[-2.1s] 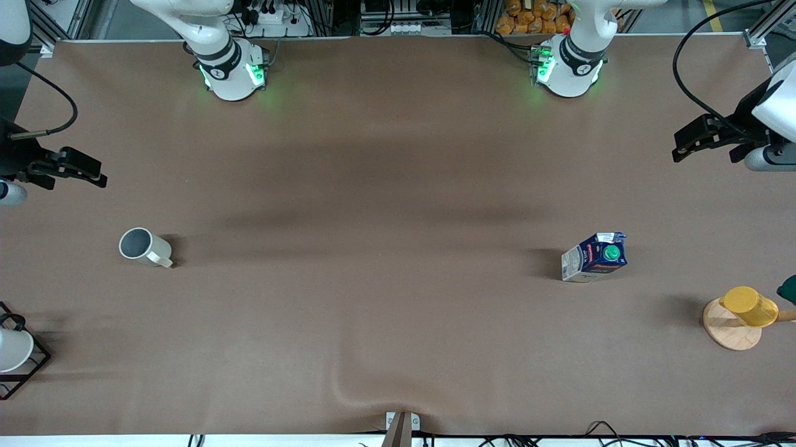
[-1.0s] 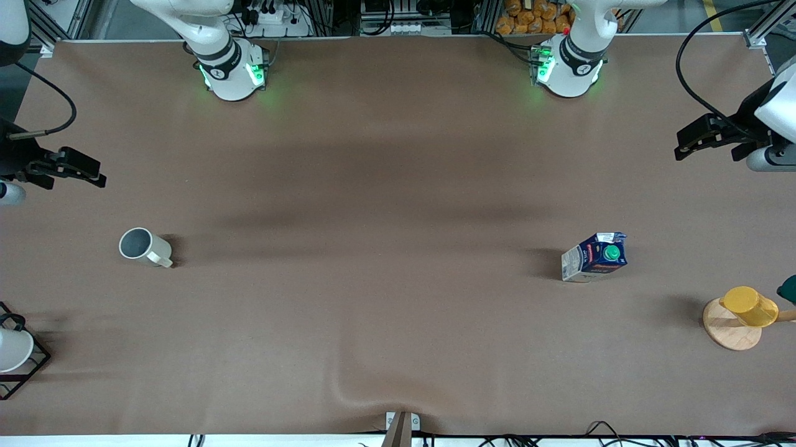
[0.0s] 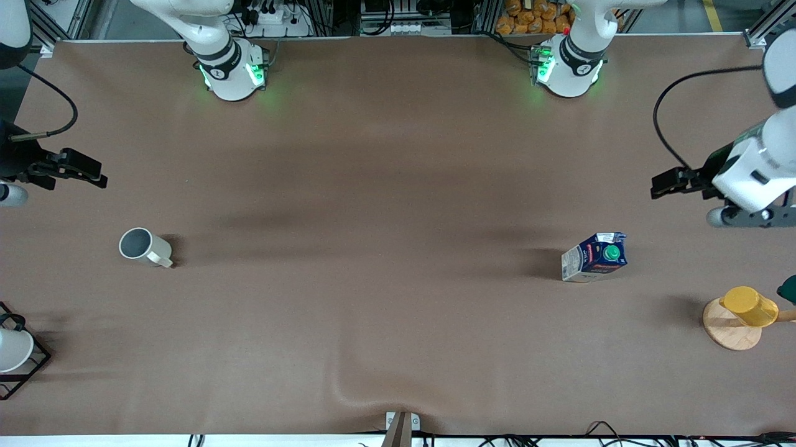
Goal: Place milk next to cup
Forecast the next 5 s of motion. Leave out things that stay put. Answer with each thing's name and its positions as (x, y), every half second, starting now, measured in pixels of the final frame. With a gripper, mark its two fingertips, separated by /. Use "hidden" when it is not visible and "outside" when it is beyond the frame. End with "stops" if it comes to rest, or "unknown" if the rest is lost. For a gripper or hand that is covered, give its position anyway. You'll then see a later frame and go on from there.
light grey mug: (144, 247) (144, 247) (144, 247) (144, 247) (144, 247) (144, 247) (144, 247) (141, 248) (134, 248) (129, 247) (202, 245)
blue and white milk carton: (593, 257) (593, 257) (593, 257) (593, 257) (593, 257) (593, 257) (593, 257) (593, 257) (594, 258) (600, 263) (609, 268)
robot's left gripper: (655, 194)/(702, 194) (635, 220)/(678, 216) (610, 248)/(648, 244) (603, 253)/(640, 249) (591, 253)/(628, 250) (580, 252)/(617, 250) (581, 254)/(617, 252) (582, 254)/(616, 252) (589, 257)/(612, 256) (601, 262)/(622, 261) (606, 263)/(628, 261)
robot's right gripper: (56, 185)/(103, 183) (63, 190)/(109, 188) (61, 215)/(100, 215) (59, 217)/(98, 217) (85, 230)/(123, 228) (104, 245)/(138, 243) (106, 244)/(138, 241) (124, 243)/(135, 242) (114, 247)/(116, 247) (103, 247)/(105, 247) (180, 253)/(182, 252)

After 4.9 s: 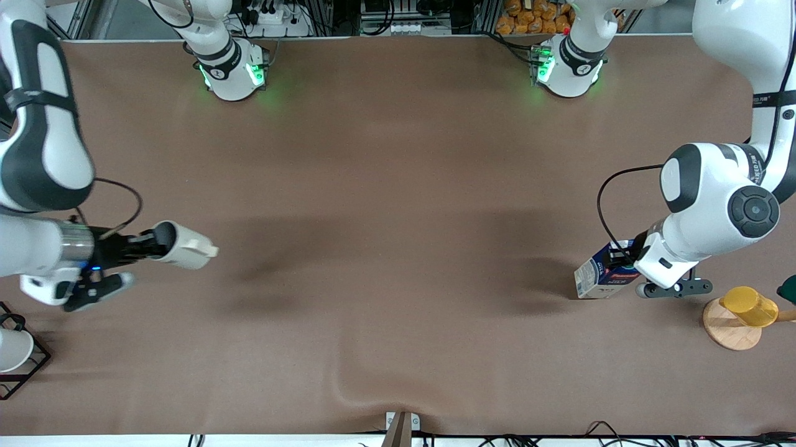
light grey mug: (184, 245) (266, 247) hidden (394, 237) stops
blue and white milk carton: (608, 269) (612, 259) (616, 255) (615, 254) (614, 253) (613, 251) (571, 231) (522, 207) (473, 184) (440, 181) (408, 179)
robot's left gripper: (607, 264)/(628, 263) (611, 256)/(634, 254) (616, 250)/(638, 248) (616, 250)/(639, 248) (615, 250)/(638, 248) (614, 249)/(636, 246) (602, 224)/(626, 221) (539, 198)/(563, 193) (470, 166)/(494, 164) (405, 146)/(427, 146) (391, 166)/(411, 165)
robot's right gripper: (165, 252)/(167, 251) (277, 258)/(279, 256) (356, 247)/(357, 246) (371, 250)/(372, 249) (376, 255)/(390, 237) (325, 251)/(356, 225) (196, 266)/(239, 248) (89, 238)/(140, 229) (40, 204)/(89, 205) (20, 155)/(70, 163) (2, 155)/(52, 161)

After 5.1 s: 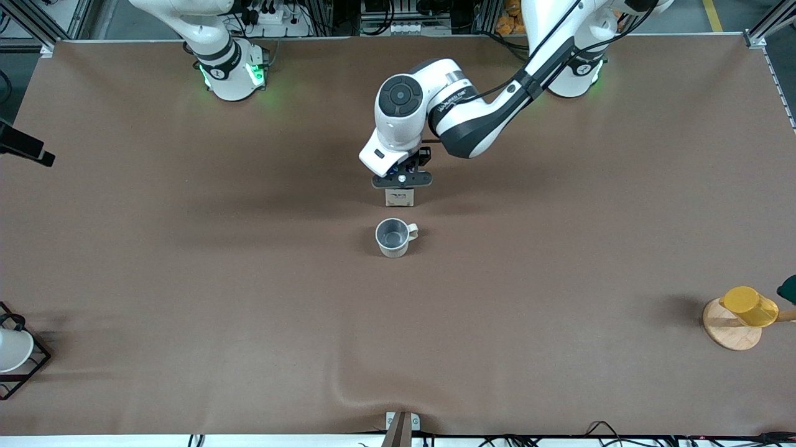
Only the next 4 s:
robot's left gripper: (388, 167)/(409, 166) (391, 176)/(411, 174) (389, 180)/(409, 178) (385, 184)/(405, 182) (383, 186)/(408, 183) (371, 187)/(407, 184) (424, 188)/(466, 178) (500, 198)/(543, 182) (583, 190)/(630, 182)
robot's right gripper: (2, 155)/(51, 161) (4, 155)/(52, 161) (5, 155)/(52, 162) (1, 156)/(48, 163) (2, 161)/(50, 165) (6, 166)/(55, 169) (9, 169)/(58, 172) (18, 174)/(71, 176) (11, 174)/(66, 177)

